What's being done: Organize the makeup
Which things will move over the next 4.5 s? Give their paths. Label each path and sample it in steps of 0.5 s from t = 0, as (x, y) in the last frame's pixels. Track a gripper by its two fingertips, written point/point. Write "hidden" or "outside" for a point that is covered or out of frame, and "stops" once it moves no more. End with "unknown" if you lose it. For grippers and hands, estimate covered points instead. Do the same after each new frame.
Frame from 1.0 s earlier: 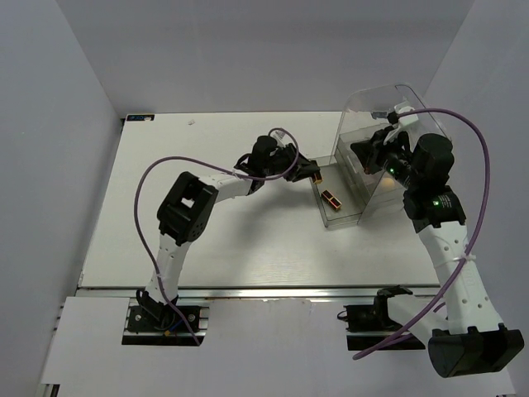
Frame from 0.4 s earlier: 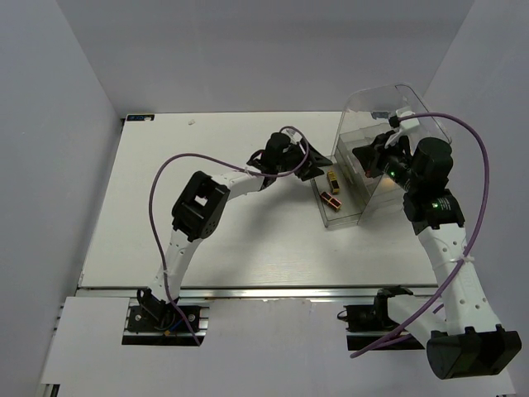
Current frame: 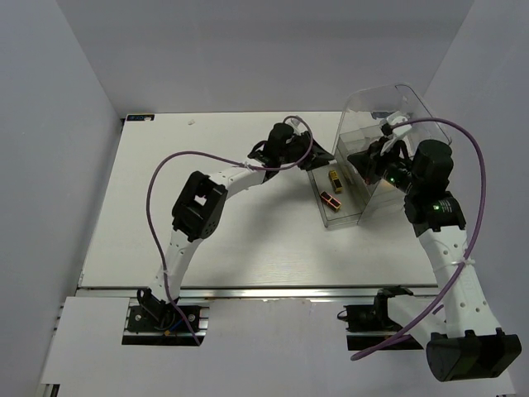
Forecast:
clear plastic drawer: (339, 190) (339, 190) (339, 190) (339, 190) (345, 188) (360, 185) (367, 183) stops
robot's left gripper: (328, 161)/(333, 157) (262, 158)/(265, 156) (232, 170)/(249, 163) (221, 182)/(239, 174) (220, 186)/(237, 178) (220, 188)/(237, 180) (220, 187)/(237, 178) (220, 187)/(237, 178) (219, 175)/(238, 167) (222, 170)/(240, 164)
robot's right gripper: (349, 156)/(349, 156) (322, 188)/(322, 188) (309, 198)/(309, 198) (311, 208)/(311, 208) (323, 207)/(323, 207) (339, 200)/(339, 200) (348, 196)/(348, 196) (351, 194)/(351, 194) (310, 169)/(332, 153) (310, 159)/(334, 147)

